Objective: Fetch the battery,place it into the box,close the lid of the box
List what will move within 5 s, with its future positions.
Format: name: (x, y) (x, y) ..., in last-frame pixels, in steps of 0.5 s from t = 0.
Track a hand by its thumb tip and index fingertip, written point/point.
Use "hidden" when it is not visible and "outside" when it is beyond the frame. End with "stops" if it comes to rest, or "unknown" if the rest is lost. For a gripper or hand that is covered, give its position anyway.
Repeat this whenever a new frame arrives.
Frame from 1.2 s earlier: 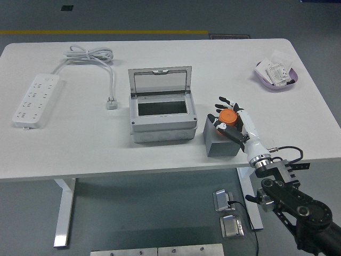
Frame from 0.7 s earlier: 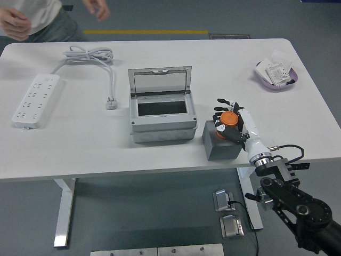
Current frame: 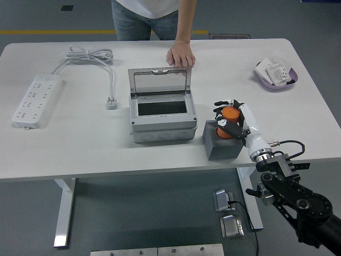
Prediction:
orange cylindrical battery: (228, 122) (222, 111) (195, 98) (175, 96) (172, 100) (167, 107) (164, 109) (163, 110) stops
white and black robot hand: (218, 117)/(215, 104) (210, 106)/(205, 93) (182, 99)/(176, 85) (162, 102)/(156, 85) (157, 106)/(152, 90) (148, 108)/(145, 92) (141, 111)/(144, 91) (142, 105)/(148, 83) (141, 84)/(148, 61) (151, 69)/(160, 50) (169, 62)/(180, 50)
human hand on the right: (170, 64)/(178, 67) (172, 64)/(179, 67) (172, 64)/(179, 67) (173, 63)/(181, 67) (180, 77)/(192, 87) (184, 85)/(196, 98) (184, 86)/(196, 100) stops

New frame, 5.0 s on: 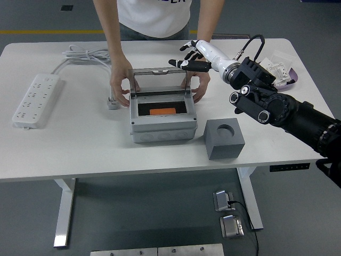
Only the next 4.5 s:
transparent hinged box lid: (160, 81) (160, 83) (161, 87) (161, 97) (162, 104) stops
white and black robot hand: (169, 62)/(180, 50) (156, 81)/(165, 67) (156, 90)/(164, 74) (153, 107)/(161, 90) (165, 106)/(173, 89) (187, 84)/(195, 66) (232, 76)/(233, 60) (279, 81)/(272, 70) (289, 78)/(281, 68) (291, 74)/(283, 65)
human hand on the right: (183, 87)/(194, 101) (183, 87)/(194, 101) (184, 87)/(194, 101) (185, 85)/(197, 99) (157, 66)/(167, 72) outside outside outside outside outside

